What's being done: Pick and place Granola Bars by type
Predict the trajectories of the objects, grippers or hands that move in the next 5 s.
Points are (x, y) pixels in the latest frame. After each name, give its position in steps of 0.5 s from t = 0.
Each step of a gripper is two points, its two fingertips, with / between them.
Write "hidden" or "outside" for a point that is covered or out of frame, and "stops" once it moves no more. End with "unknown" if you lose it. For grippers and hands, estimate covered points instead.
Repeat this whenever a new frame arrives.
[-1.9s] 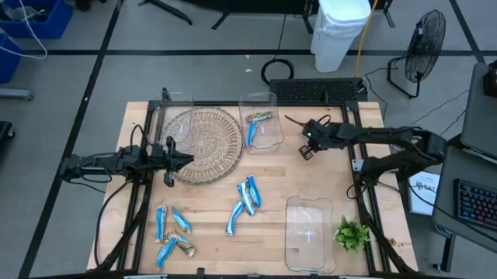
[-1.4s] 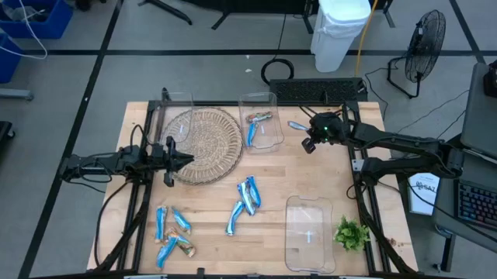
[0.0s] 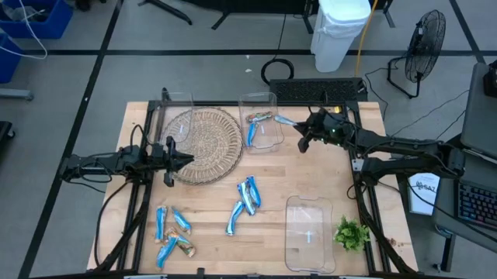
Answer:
blue granola bar with printed front: (286, 121) (279, 143) (276, 154) (275, 147) (275, 140) (267, 132) (263, 122) (260, 124) (258, 134) stops
robot's right gripper: (294, 122)/(294, 121) (285, 141)/(285, 140) (285, 153)/(285, 153) (284, 135)/(284, 135) (282, 133)/(282, 133) (274, 126)/(274, 126) (272, 109)/(272, 109) (265, 117)/(265, 116) (262, 127)/(262, 127) stops

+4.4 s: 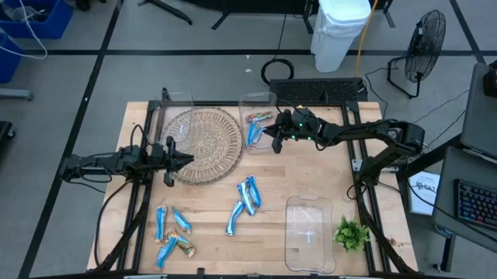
robot's right gripper: (262, 127)/(263, 127) (262, 127)/(263, 126) (262, 128)/(263, 125) (262, 129)/(264, 124) (261, 129)/(264, 124) (258, 134)/(259, 128) (280, 144)/(280, 137) (302, 138)/(304, 131) (306, 140)/(308, 134) (304, 142)/(306, 136) (304, 141)/(305, 141)

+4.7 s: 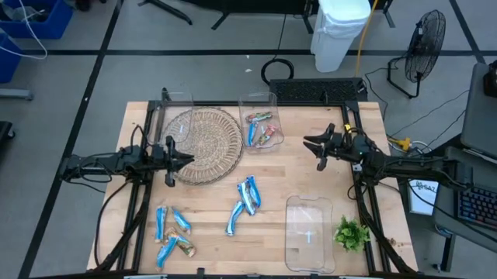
robot's left gripper: (194, 157)/(194, 159) (194, 157)/(194, 160) (195, 157)/(195, 160) (195, 158)/(195, 160) (195, 158)/(195, 160) (196, 156)/(196, 159) (202, 188)/(203, 192) (181, 221)/(185, 223) (155, 224)/(160, 224) (158, 216)/(163, 216) (159, 219)/(164, 219)
robot's right gripper: (304, 142)/(305, 139) (306, 138)/(306, 138) (312, 137)/(312, 137) (314, 142)/(314, 142) stops

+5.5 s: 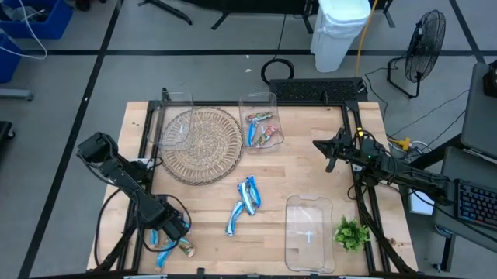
blue granola bar: (156, 228) (156, 228) (156, 228) (158, 225) hidden hidden hidden hidden (196, 138) (165, 107) (157, 98)
robot's left gripper: (151, 225)/(156, 225) (152, 224)/(157, 224) (155, 226)/(156, 226) (159, 222)/(159, 222) (167, 198)/(167, 198) (194, 169)/(194, 169) (215, 160)/(215, 161) (213, 167)/(213, 167) (193, 135)/(193, 135) (163, 105)/(163, 105) (155, 99)/(155, 99)

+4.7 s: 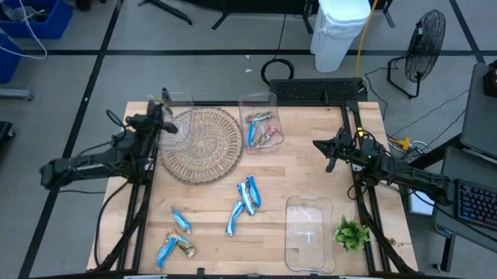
blue granola bar: (159, 105) (155, 94) hidden hidden hidden hidden hidden (170, 130) stops
robot's left gripper: (161, 104)/(161, 104) (156, 93)/(156, 93) (165, 101)/(165, 101) (165, 118)/(165, 118) (164, 122)/(164, 122) (162, 122)/(162, 122) (161, 122)/(163, 122) (170, 119)/(172, 120) (197, 121)/(198, 121) (198, 182)/(198, 183) (183, 218)/(184, 218)

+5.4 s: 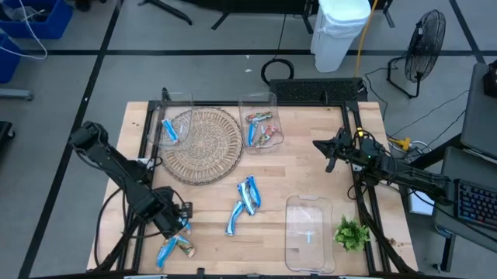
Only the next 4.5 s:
blue granola bar: (181, 220) (181, 220) (181, 220) hidden hidden hidden (184, 219) (192, 214) (203, 180) (220, 164)
robot's left gripper: (173, 216)/(175, 215) (169, 215)/(173, 215) (168, 215)/(177, 214) (169, 215)/(178, 213) (170, 215)/(179, 214) (178, 213)/(179, 213) (178, 213)/(179, 213) (191, 205)/(191, 205) (204, 176)/(204, 176) (224, 157)/(224, 157)

